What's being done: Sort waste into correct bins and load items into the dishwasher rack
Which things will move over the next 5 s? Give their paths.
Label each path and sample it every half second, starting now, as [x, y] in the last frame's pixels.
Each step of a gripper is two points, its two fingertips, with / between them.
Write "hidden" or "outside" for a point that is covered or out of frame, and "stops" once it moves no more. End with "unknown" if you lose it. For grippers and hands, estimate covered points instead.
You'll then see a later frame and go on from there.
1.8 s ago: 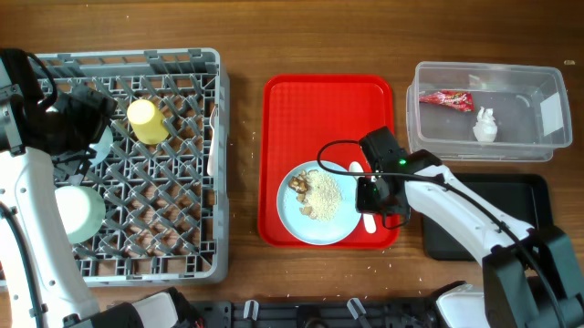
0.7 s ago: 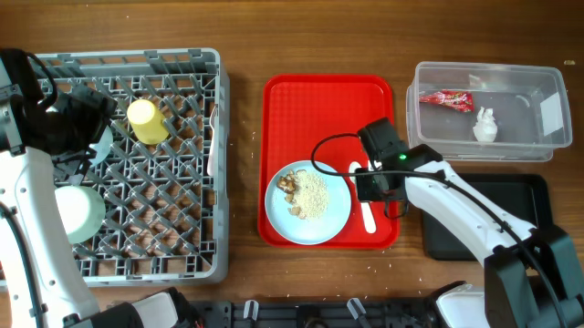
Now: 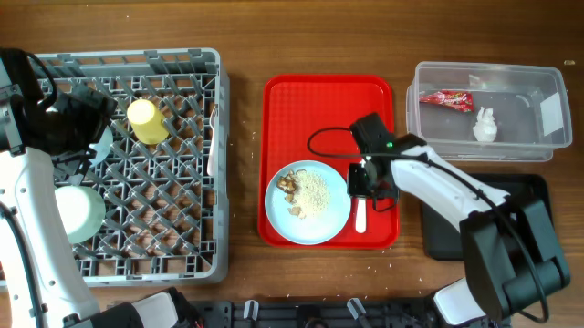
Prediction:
light blue plate: [308, 202] [308, 202] [308, 202] [308, 202] [308, 202] [308, 202] [308, 202] [328, 188] [337, 181] [353, 180] [402, 180]
white plastic spoon: [361, 197] [219, 94] [213, 140] [209, 177] stops
rice and food scraps: [305, 194] [305, 194] [305, 194] [305, 194] [305, 194] [305, 194] [305, 194] [325, 179] [336, 171] [353, 169] [405, 176]
robot's left gripper: [90, 160]/[113, 111] [90, 160]/[113, 111] [90, 160]/[113, 111] [129, 143]/[152, 96] [197, 130]/[246, 110] [117, 144]/[158, 108] [119, 151]/[158, 117] stops
robot's right gripper: [361, 191]/[363, 191] [210, 100]/[212, 100] [266, 86]/[305, 96] [460, 82]/[505, 112] [400, 154]/[439, 159] [279, 226]/[305, 208] [260, 233]/[273, 224] [279, 215]/[285, 211] [297, 186]/[304, 183] [313, 188]/[313, 188] [346, 163]/[347, 163]

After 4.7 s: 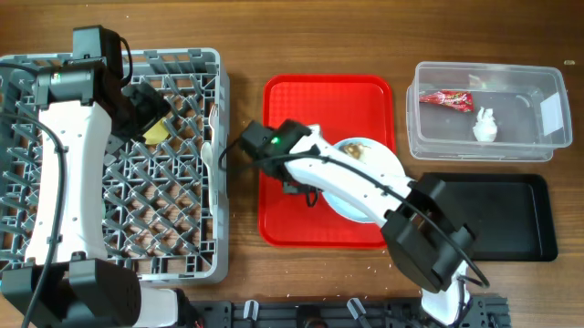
light blue plate: [362, 179] [429, 180] [495, 180] [493, 186] [493, 193] [500, 188] [506, 174] [512, 160] [405, 107] [216, 74] [169, 102]
rice and food scraps: [364, 168] [432, 182] [500, 197] [495, 208] [487, 221] [487, 228] stops
robot's left gripper: [119, 151]/[158, 117] [119, 151]/[158, 117] [119, 151]/[158, 117] [119, 151]/[158, 117] [119, 151]/[158, 117] [119, 151]/[158, 117] [119, 151]/[158, 116] [119, 151]/[158, 116] [119, 151]/[158, 116] [119, 144]/[156, 109] [51, 219]/[56, 167]
robot's right gripper: [323, 179]/[323, 179] [388, 137]/[389, 137] [494, 130]/[495, 131] [481, 145]/[481, 145] [491, 150]/[491, 150] [509, 154]/[509, 154] [516, 152]/[516, 153] [519, 145]/[519, 146] [420, 89]/[421, 89] [208, 65]/[208, 65] [181, 76]/[188, 83]

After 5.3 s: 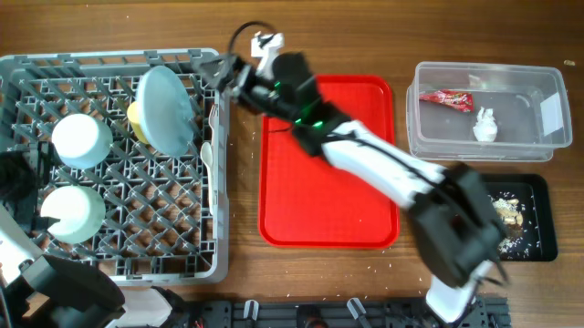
robot's left gripper: [58, 220]/[63, 168] [91, 221]/[109, 164] [105, 216]/[128, 164] [105, 216]/[128, 163] [105, 215]/[128, 163] [105, 215]/[128, 163] [100, 220]/[124, 167] [143, 176]/[181, 157] [140, 176]/[177, 161] [138, 174]/[178, 163] [149, 176]/[195, 171]
robot's right gripper: [201, 63]/[226, 81] [426, 161]/[475, 181] [451, 197]/[498, 221] [424, 156]/[471, 158] [423, 166]/[471, 166] stops

